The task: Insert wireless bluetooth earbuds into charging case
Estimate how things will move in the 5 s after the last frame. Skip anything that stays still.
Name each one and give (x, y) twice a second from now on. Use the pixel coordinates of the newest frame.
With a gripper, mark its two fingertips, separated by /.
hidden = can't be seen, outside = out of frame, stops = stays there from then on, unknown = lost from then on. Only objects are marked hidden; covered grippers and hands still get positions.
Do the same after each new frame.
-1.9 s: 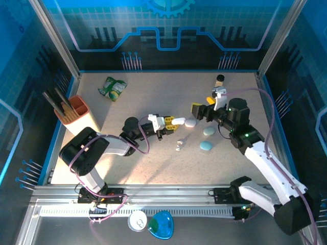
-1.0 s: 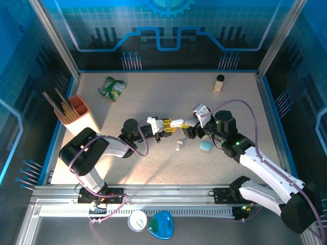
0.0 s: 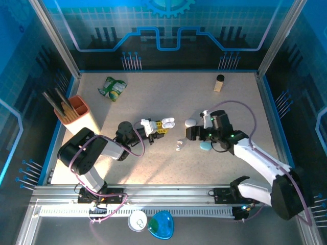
white charging case: (168, 123) (162, 119) (161, 119) (160, 120) (157, 118) (153, 116) (153, 116) (153, 116) (153, 116) (155, 118) (158, 119)
robot's left gripper: (167, 125)/(169, 128) (161, 120)/(163, 123) (161, 121)/(162, 124) (159, 121)/(161, 124) (158, 120)/(159, 123) (153, 118)/(154, 121) (153, 118)/(154, 121) (153, 118)/(154, 121) (153, 119)/(154, 121) (153, 119)/(155, 122) (160, 123)/(162, 126)
robot's right gripper: (188, 131)/(201, 131) (179, 143)/(189, 144) (175, 141)/(183, 143) (174, 137)/(183, 138) (173, 135)/(183, 134) (175, 139)/(185, 135) (182, 141)/(192, 137) (179, 138)/(188, 137) (180, 139)/(184, 138) (182, 137)/(186, 137) (182, 130)/(188, 130)

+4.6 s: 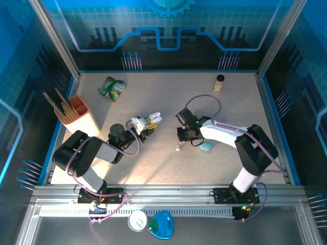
white charging case: (155, 118) (158, 120) (161, 121) (161, 121) (164, 122) (166, 124) stops
white earbud: (180, 144) (180, 144) (180, 144) (180, 144) hidden hidden hidden hidden (173, 123) stops
robot's left gripper: (155, 120)/(157, 123) (160, 123)/(162, 126) (160, 123)/(162, 126) (160, 123)/(162, 126) (165, 125)/(166, 128) stops
robot's right gripper: (182, 136)/(186, 136) (182, 132)/(188, 132) (181, 140)/(187, 140) (182, 141)/(186, 141) (181, 126)/(185, 126) (174, 119)/(178, 119) (172, 121)/(176, 120) (169, 122)/(176, 120) (179, 118)/(184, 118) (180, 121)/(182, 121) (179, 123)/(181, 123)

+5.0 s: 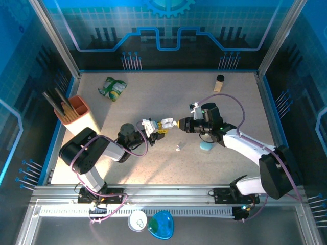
white charging case: (167, 123) (167, 123) (167, 123) (167, 123) (167, 124) (166, 123) (161, 120) (155, 118) stops
white earbud: (173, 123) (173, 123) (172, 123) (171, 124) (170, 124) (169, 124) (163, 121) (158, 119) stops
robot's left gripper: (167, 126)/(168, 128) (167, 126)/(168, 128) (167, 126)/(168, 129) (167, 126)/(168, 129) (167, 126)/(168, 129) (166, 126)/(168, 128) (160, 121)/(161, 123) (155, 121)/(157, 123) stops
robot's right gripper: (179, 123)/(181, 123) (177, 124)/(180, 124) (176, 125)/(178, 125) (173, 124)/(176, 125) (174, 124)/(177, 124) (175, 123)/(179, 123) (177, 131)/(184, 131) (170, 142)/(175, 141) (169, 144)/(174, 143) (177, 150)/(182, 150) (174, 148)/(182, 148)

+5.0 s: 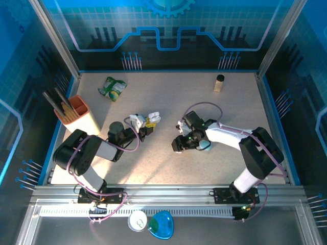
white charging case: (154, 117) (154, 117) (155, 117) (155, 117) (157, 119) (161, 121) stops
white earbud: (157, 118) (157, 119) (157, 119) (157, 118) (160, 120) (163, 122) hidden hidden hidden hidden hidden
white earbud: (178, 152) (178, 152) hidden hidden (174, 141) (166, 125) (159, 123) stops
robot's left gripper: (154, 120)/(156, 122) (154, 120)/(156, 122) (154, 119)/(156, 122) (154, 119)/(156, 122) (155, 121)/(157, 123) (162, 125)/(163, 127) stops
robot's right gripper: (174, 149)/(182, 148) (167, 146)/(175, 145) (175, 154)/(181, 153) (178, 155)/(181, 154) (178, 139)/(180, 138) (169, 119)/(170, 118) (163, 117)/(165, 116) (163, 119)/(164, 117) (163, 121)/(164, 120) (161, 123)/(164, 119) (162, 122)/(171, 112)

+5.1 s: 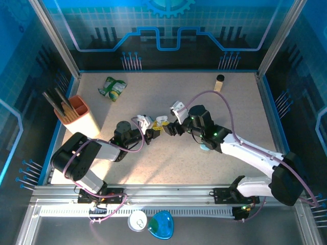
white charging case: (162, 121) (163, 120) (163, 120) (162, 123) (162, 125) (163, 126) (164, 128) (164, 131) (167, 131) (173, 124) (173, 121)
robot's left gripper: (162, 124)/(163, 126) (163, 124)/(164, 126) (163, 124)/(164, 126) (162, 125)/(164, 128) (162, 126)/(163, 129) (161, 125)/(163, 127) (163, 128)/(164, 131) (164, 131)/(165, 134) (163, 127)/(165, 136) (157, 120)/(165, 137) (152, 119)/(162, 134)
robot's right gripper: (164, 121)/(175, 112) (165, 123)/(177, 115) (164, 121)/(175, 113) (164, 109)/(171, 106) (163, 117)/(169, 115) (167, 124)/(173, 119) (172, 136)/(173, 123) (167, 135)/(167, 127) (167, 133)/(168, 130) (181, 119)/(183, 118) (175, 120)/(177, 119)

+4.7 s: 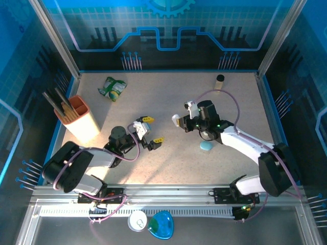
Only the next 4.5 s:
white charging case: (176, 120) (171, 121) (166, 121) stops
robot's left gripper: (155, 120)/(164, 136) (152, 121)/(162, 136) (151, 123)/(162, 137) (150, 120)/(161, 133) (130, 107)/(146, 117) (114, 114)/(131, 118) (112, 115)/(129, 116) (110, 113)/(128, 114) (108, 114)/(124, 114) (108, 113)/(124, 113)
robot's right gripper: (180, 120)/(182, 119) (171, 118)/(173, 119) (166, 120)/(169, 120) (164, 113)/(176, 112) (199, 105)/(216, 102) (217, 118)/(235, 118) (215, 116)/(233, 117) (215, 116)/(232, 116) stops

